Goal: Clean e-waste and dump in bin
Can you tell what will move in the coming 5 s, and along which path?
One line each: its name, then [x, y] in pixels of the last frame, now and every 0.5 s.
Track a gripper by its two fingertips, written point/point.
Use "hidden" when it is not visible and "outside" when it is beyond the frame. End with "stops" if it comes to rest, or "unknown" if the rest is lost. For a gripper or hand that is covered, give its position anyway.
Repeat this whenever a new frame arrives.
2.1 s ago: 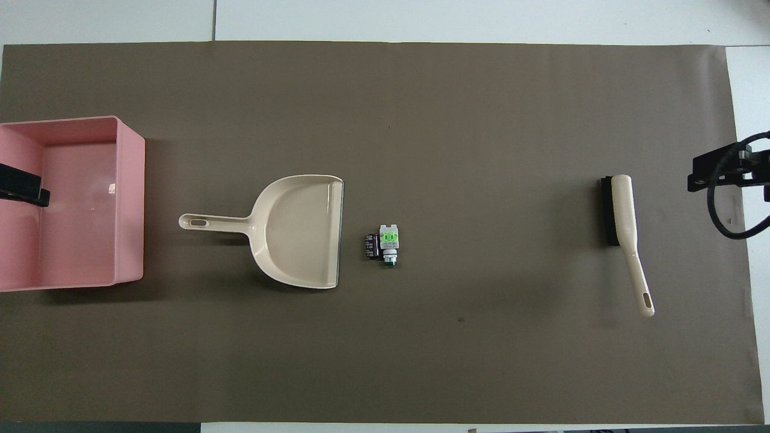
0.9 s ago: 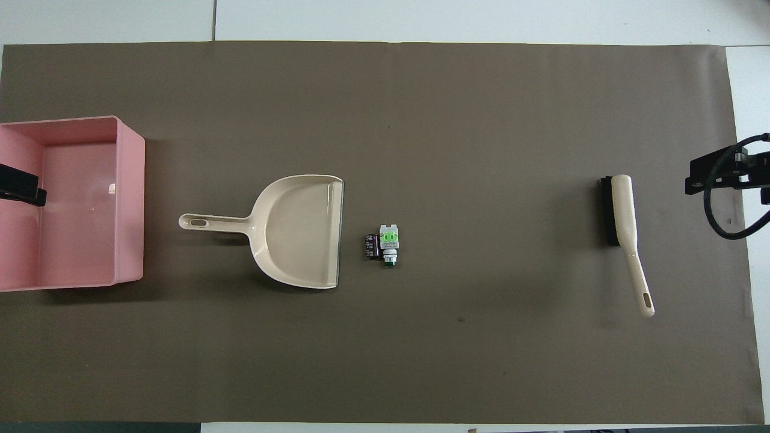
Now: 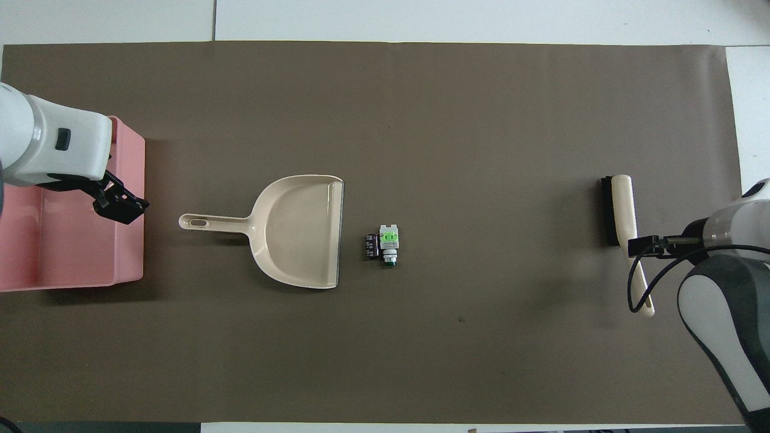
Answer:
beige dustpan: [282, 230] [282, 230] [282, 230] [282, 230] [279, 225] [275, 229] [287, 241] [293, 243] [294, 244] [292, 242] [288, 238]
beige hand brush with black bristles: [626, 236] [626, 236] [626, 236] [626, 236] [625, 223] [554, 239] [470, 269] [421, 274] [370, 269] [328, 266] [359, 256]
black cylindrical capacitor: [372, 245] [372, 245] [372, 245] [372, 245] [372, 245] [372, 245] [372, 245] [368, 246] [361, 248] hidden [292, 268]
robot's left gripper: [138, 204]/[102, 160] [181, 222]/[168, 173] [213, 237]/[209, 193] [226, 245]/[224, 209] [224, 232]/[223, 217] [210, 232]/[211, 216] [234, 245]/[235, 230] [237, 247]/[238, 231] [237, 248]/[238, 232] [237, 247]/[238, 231] [239, 241]/[239, 226]
robot's right gripper: [686, 252]/[635, 251] [667, 269]/[621, 269] [661, 272]/[620, 272] [642, 274]/[629, 274] [641, 263]/[628, 263] [560, 279]/[546, 279] [482, 312]/[469, 314] [438, 313]/[426, 314] [375, 311]/[363, 311] [332, 304]/[320, 305] [357, 302]/[344, 303]

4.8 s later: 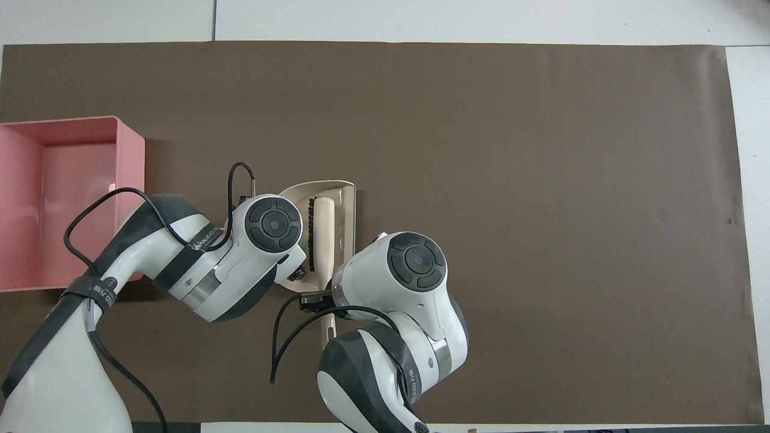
beige dustpan: [290, 239] [284, 234] [186, 205] [48, 194] [11, 194] [8, 203] [8, 209] [6, 214] hidden hidden hidden
beige hand brush with black bristles: [324, 263] [436, 239] [565, 222] [621, 228] [631, 235] stops
grey push-button switch: hidden [283, 231] [182, 207] [40, 197] hidden hidden hidden [99, 214] [99, 214] [99, 214] hidden
black cylindrical capacitor: [295, 269] [287, 265] [189, 243] [51, 235] hidden hidden [99, 189] [107, 208] [108, 209] [108, 209] hidden
robot's left gripper: [238, 242]/[239, 227] [238, 240]/[239, 224] [122, 221]/[122, 203] outside outside outside outside outside outside outside outside
robot's right gripper: [333, 306]/[321, 307] [442, 287]/[428, 287] [587, 266]/[572, 267] [647, 266]/[634, 268] [654, 274]/[641, 275] [651, 277]/[637, 278] [693, 240]/[644, 244] outside/[721, 205] outside/[759, 199] outside/[744, 198] outside/[739, 200]

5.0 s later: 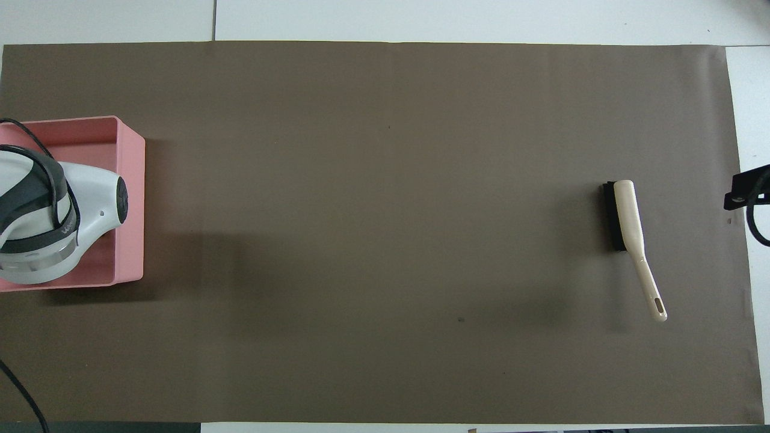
beige dustpan: hidden hidden [6, 204] [61, 216] [165, 226] [253, 241] [278, 244] stops
robot's left gripper: outside outside outside outside [102, 226]/[106, 209] [196, 239]/[198, 223] [219, 243]/[222, 228] [200, 252]/[198, 211] [133, 251]/[109, 206] [63, 263]/[20, 231] [57, 226]/outside
robot's right gripper: outside/[737, 200] outside/[724, 199] stops

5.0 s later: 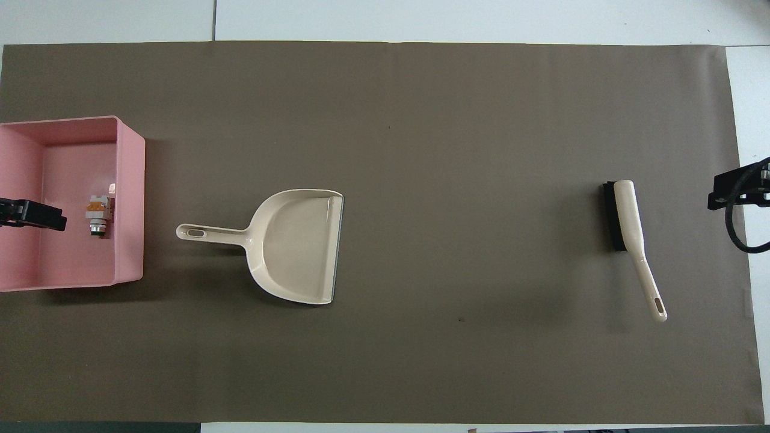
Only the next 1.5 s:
robot's left gripper: [56, 222]/outside [31, 194]/outside [4, 201]/outside [12, 208]/outside

